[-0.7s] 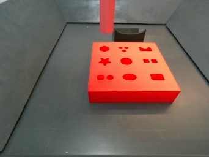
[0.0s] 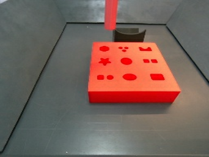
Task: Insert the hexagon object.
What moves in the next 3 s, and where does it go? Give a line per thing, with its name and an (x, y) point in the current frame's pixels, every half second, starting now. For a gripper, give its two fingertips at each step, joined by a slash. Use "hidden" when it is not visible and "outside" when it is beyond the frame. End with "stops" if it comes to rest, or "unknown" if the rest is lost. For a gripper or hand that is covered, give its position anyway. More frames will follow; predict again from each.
red hexagonal peg: (111, 3) (113, 12) (113, 19) (107, 23) (103, 27) (103, 33) (105, 39)
robot gripper: outside outside (107, 8)/(119, 8) (100, 12)/(113, 12) (96, 16)/(109, 16) (97, 23)/(110, 23) (100, 29)/(111, 29)

